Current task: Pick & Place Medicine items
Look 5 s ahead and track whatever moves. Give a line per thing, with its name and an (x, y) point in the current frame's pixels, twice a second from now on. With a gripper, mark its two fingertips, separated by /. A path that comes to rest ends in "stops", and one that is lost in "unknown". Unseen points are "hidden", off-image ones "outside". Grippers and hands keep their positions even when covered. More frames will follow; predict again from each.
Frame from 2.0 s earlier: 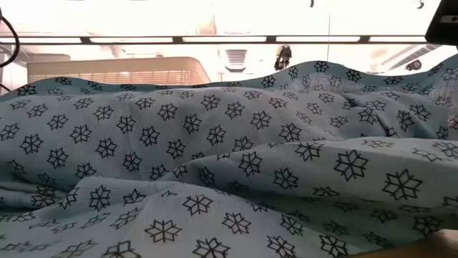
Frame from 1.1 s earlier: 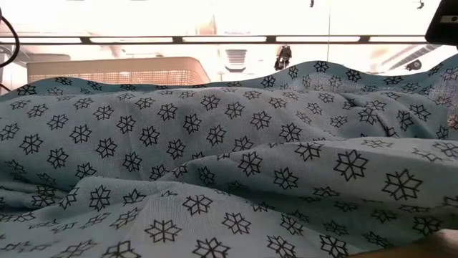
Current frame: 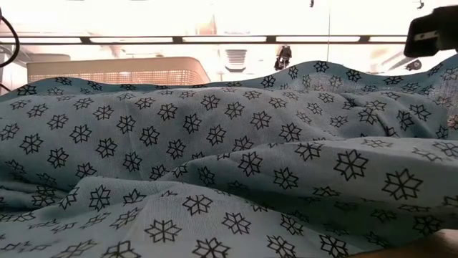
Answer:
robot's right gripper: (439, 12)/(439, 12) outside outside (365, 13)/(365, 13) (339, 68)/(339, 68) (351, 106)/(340, 108) (353, 142)/(328, 136) (344, 163)/(323, 155) (341, 164)/(327, 159) (334, 143)/(323, 141) (341, 96)/(341, 97)

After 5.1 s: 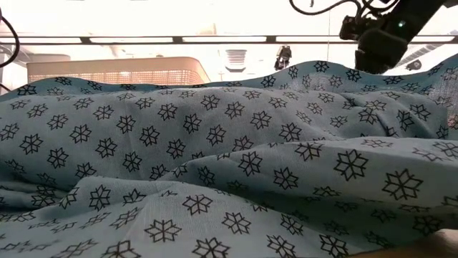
robot's right gripper: (342, 95)/(343, 95) (346, 116)/(350, 117) (345, 139)/(349, 137) (348, 157)/(351, 155) (346, 158)/(351, 156) (346, 159)/(352, 156) (345, 128)/(351, 131) (324, 75)/(324, 91) (298, 42)/(297, 52) (293, 51)/(291, 56) (294, 52)/(291, 57)

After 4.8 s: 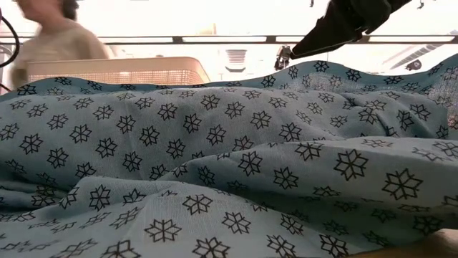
robot's left gripper: outside outside outside outside outside (12, 61)/(12, 60) outside outside outside outside (7, 127)/outside

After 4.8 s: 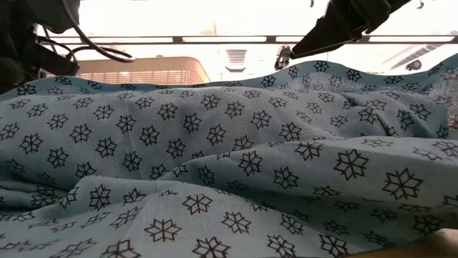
robot's left gripper: (8, 127)/outside (9, 139)/(0, 146) (5, 146)/outside (4, 146)/outside outside outside (28, 127)/(22, 128) (25, 147)/(19, 150) (23, 152)/(20, 154) (23, 153)/(22, 153) (55, 122)/(55, 121)

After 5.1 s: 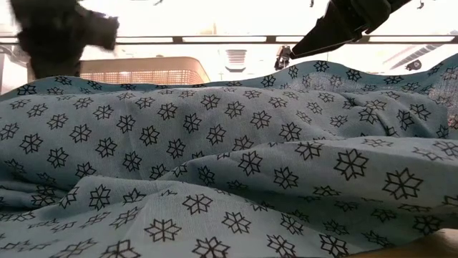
green bandage roll: hidden (209, 30) (231, 29) (257, 27) (264, 27) (263, 28) (263, 29) (264, 30) (268, 30) (271, 29) (273, 25)
robot's left gripper: (80, 103)/(80, 103) (189, 23)/(189, 23) (234, 17)/(234, 16) (259, 10)/(260, 9) (261, 16)/(261, 15) (260, 18)/(262, 15) (260, 18)/(261, 15) (259, 22)/(260, 19) (261, 21)/(262, 19) (271, 23)/(272, 22) (273, 21)/(274, 20)
robot's right gripper: (294, 52)/(291, 56) (294, 52)/(291, 56) (294, 52)/(291, 57) (294, 52)/(291, 57) (294, 52)/(291, 57) (294, 52)/(291, 56) (291, 48)/(290, 56) (280, 31)/(282, 39) (284, 38)/(284, 44) (285, 36)/(283, 42) (285, 28)/(282, 36)

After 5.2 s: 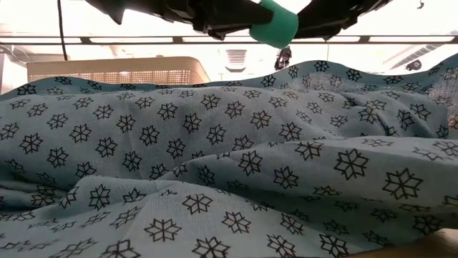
green bandage roll: (274, 24) (277, 9) (277, 11) (277, 11) (278, 11) (278, 11) stops
robot's left gripper: (271, 23)/(271, 22) (270, 18)/(270, 16) (270, 18)/(270, 17) (272, 11)/(272, 9) (271, 12)/(271, 10) (271, 10)/(271, 8) (270, 6)/(270, 4) stops
robot's right gripper: (289, 22)/(285, 31) outside/(291, 6) outside/(289, 5) outside/(289, 8) (302, 9)/(293, 16) (310, 22)/(301, 29) (303, 2)/(295, 13) (298, 3)/(290, 12) (296, 3)/(291, 9) (293, 6)/(293, 7) (293, 6)/(293, 7)

